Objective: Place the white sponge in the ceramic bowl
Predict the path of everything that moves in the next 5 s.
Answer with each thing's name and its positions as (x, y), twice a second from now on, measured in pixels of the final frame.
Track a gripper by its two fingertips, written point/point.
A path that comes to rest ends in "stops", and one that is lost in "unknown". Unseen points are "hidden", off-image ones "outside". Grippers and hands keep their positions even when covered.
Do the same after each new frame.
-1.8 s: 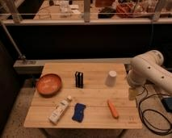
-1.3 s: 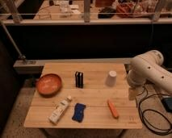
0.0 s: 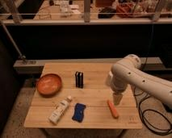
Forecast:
robot's right gripper: (118, 105)/(112, 85) (113, 107)/(106, 88) (109, 109)/(102, 90) (104, 111)/(96, 92) (99, 113)/(90, 94) (96, 114)/(86, 96) (94, 114)/(84, 96) (92, 115)/(81, 98) (90, 116)/(79, 99) (89, 117)/(77, 101) (88, 118)/(76, 103)

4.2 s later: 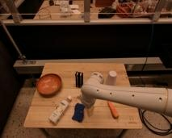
blue and white sponge: (79, 112) (79, 112) (79, 112) (79, 112) (79, 112) (79, 112) (79, 112) (79, 114) (80, 117) (80, 116) (79, 114)
robot's right gripper: (90, 116)/(78, 100) (88, 117)/(77, 101) (87, 119)/(75, 103) (86, 120)/(74, 105) (86, 121)/(74, 106) (85, 122)/(74, 108) (85, 123)/(74, 108) (84, 123)/(74, 110) (84, 123)/(75, 110) (81, 119)/(77, 114) (80, 117)/(79, 115)

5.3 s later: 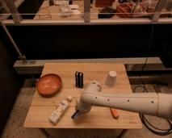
blue and white sponge: (78, 113) (75, 109) (71, 106) (66, 101) (62, 96) (60, 92) (58, 88) (56, 85) (55, 81) (53, 80) (51, 80)
robot's right gripper: (79, 115)/(78, 114) (77, 112)/(76, 111) (73, 108)/(72, 107) (69, 104)/(68, 103) (65, 99)/(64, 98) (63, 95)/(62, 94) (61, 90)/(60, 89) (59, 86)/(58, 84) (58, 83)/(57, 82) (56, 82)/(55, 81) (54, 82)/(53, 81)

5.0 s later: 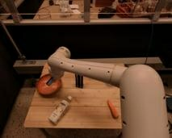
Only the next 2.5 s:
robot's right gripper: (54, 82)/(53, 81) (53, 81)/(52, 80) (52, 81)/(51, 80) (51, 81)/(50, 80) stops

